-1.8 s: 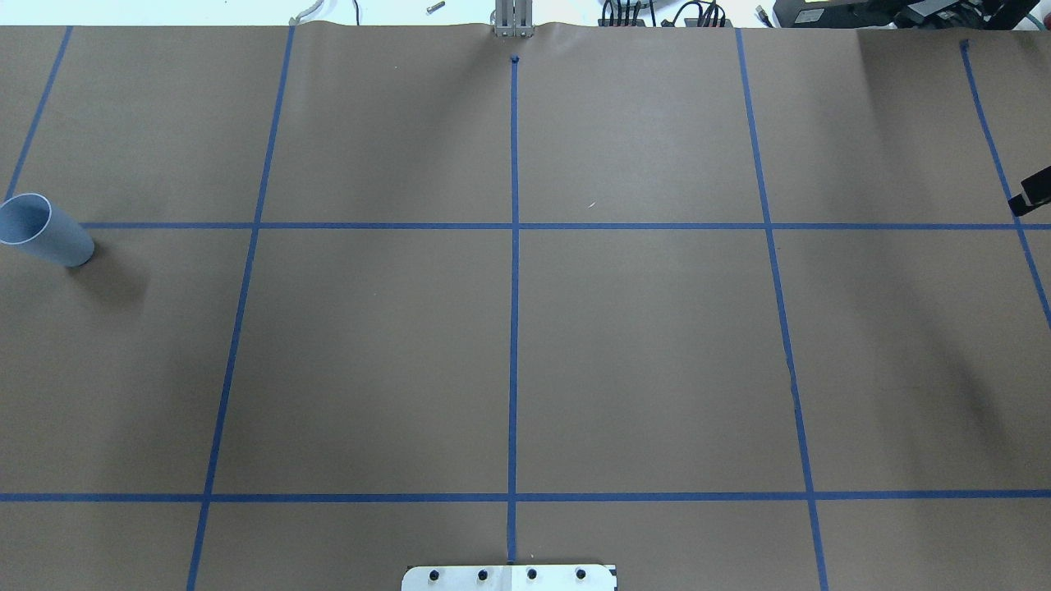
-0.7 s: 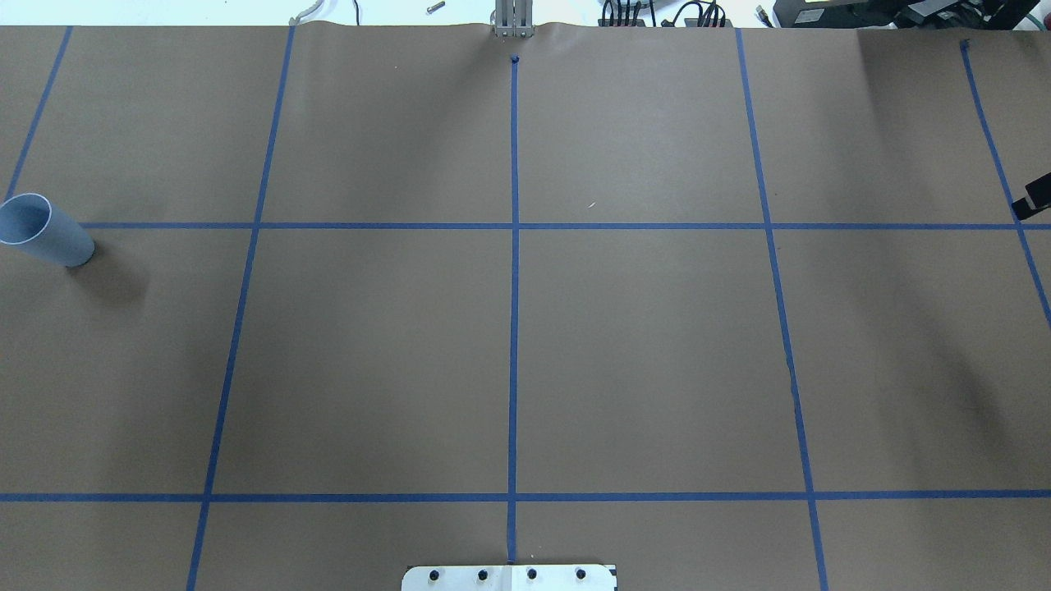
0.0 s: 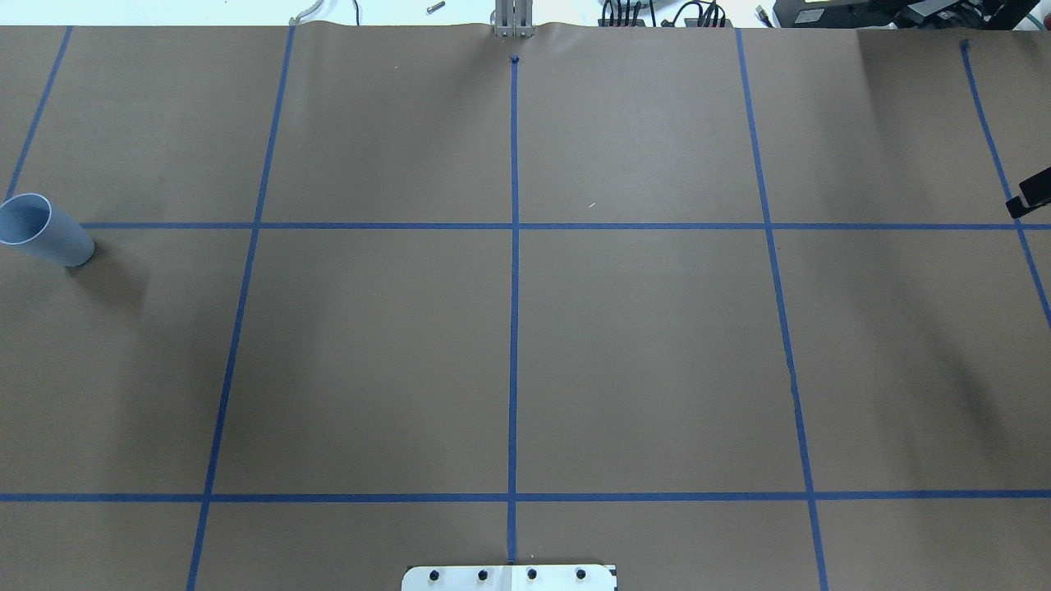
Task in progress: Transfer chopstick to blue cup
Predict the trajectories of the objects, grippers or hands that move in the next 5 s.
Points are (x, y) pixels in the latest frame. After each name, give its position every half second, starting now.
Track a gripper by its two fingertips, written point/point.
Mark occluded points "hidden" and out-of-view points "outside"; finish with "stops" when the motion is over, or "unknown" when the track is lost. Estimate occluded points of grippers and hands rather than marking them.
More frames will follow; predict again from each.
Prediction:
blue cup: (46, 230) (46, 230) (46, 230) (46, 230) (46, 230) (58, 224) (112, 196) (300, 200) (459, 237) (508, 294) (508, 295)
robot's left gripper: outside outside/(24, 178) outside/(14, 200) outside/(22, 214) outside/(39, 228) (38, 238)/(41, 238) (121, 178)/(124, 177) (347, 196)/(351, 195) (464, 271)/(468, 270) (479, 298)/(483, 298) (480, 299)/(484, 298)
robot's right gripper: (1014, 210)/outside (1002, 213)/outside (999, 214)/outside (998, 216)/outside (997, 216)/outside (993, 218)/outside (991, 220)/outside (987, 219)/outside (998, 212)/outside outside outside

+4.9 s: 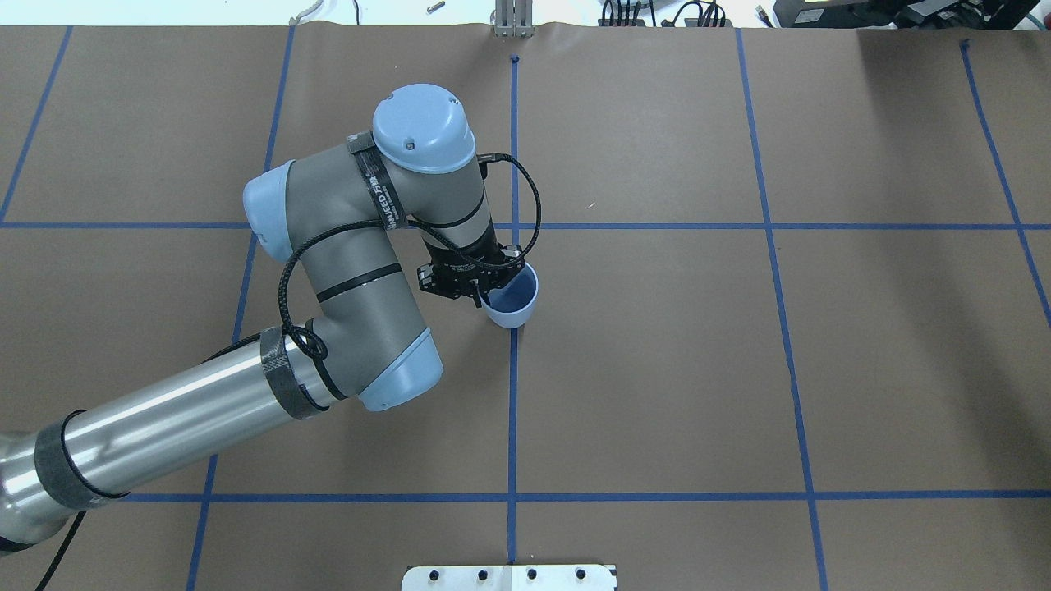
robot's left gripper: (481, 299)/(484, 298) (466, 279)/(503, 270) (428, 240)/(496, 221) (420, 239)/(488, 219) (412, 242)/(480, 223) (411, 241)/(479, 222) (407, 243)/(475, 224) (399, 248)/(467, 228) (377, 246)/(445, 226) (279, 201)/(350, 189) (196, 194)/(266, 192)

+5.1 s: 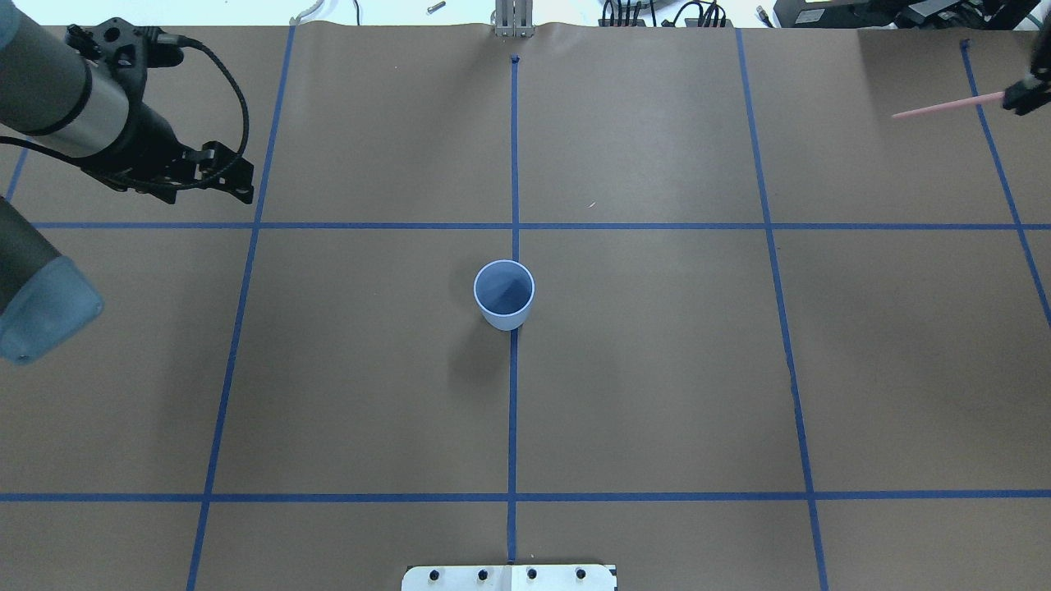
pink chopstick: (952, 105) (815, 152) (677, 198) (539, 245) (525, 279) (520, 304) (514, 315) stops
robot's left gripper: (181, 194)/(252, 195) (105, 203)/(176, 211) (90, 201)/(162, 208) (89, 200)/(161, 207) (89, 200)/(161, 207) (90, 201)/(162, 207) (86, 197)/(159, 202) (21, 171)/(95, 183) (5, 167)/(77, 180) stops
robot's right gripper: (1013, 104)/(1020, 107) (741, 153)/(748, 157) (561, 216)/(568, 220) (527, 246)/(533, 250) (524, 263)/(531, 267) (510, 243)/(560, 271) (594, 164)/(662, 210) (805, 112)/(873, 140) (949, 170)/(1021, 164) (969, 184)/(1040, 173) (969, 185)/(1040, 174)

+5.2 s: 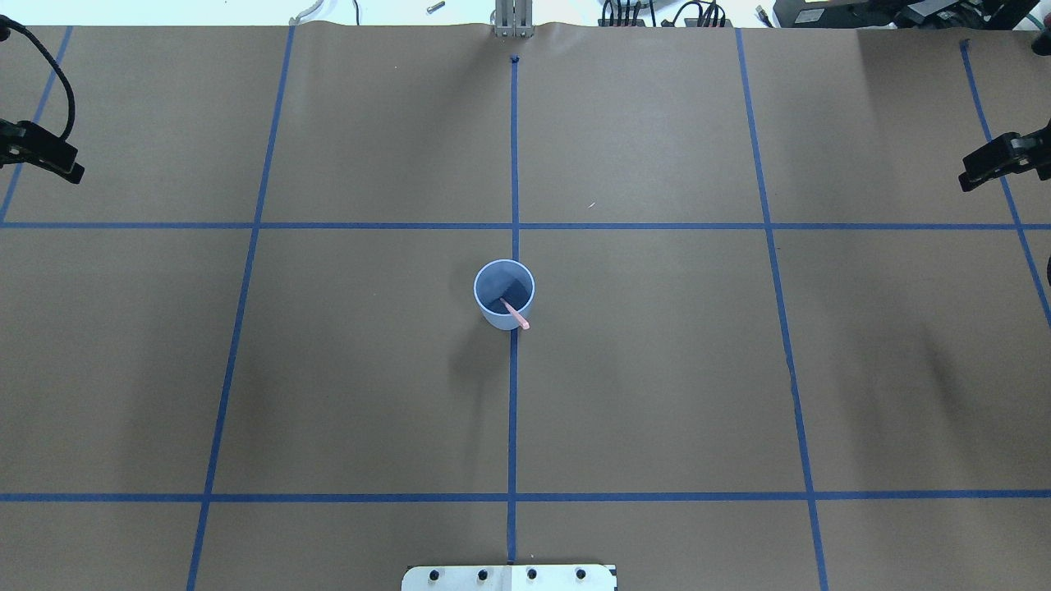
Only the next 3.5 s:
robot's left gripper: (5, 161)/(76, 176) (1, 166)/(72, 180) outside/(69, 181) (1, 158)/(76, 166) (15, 163)/(88, 170) (31, 168)/(101, 175) (3, 162)/(75, 169) outside

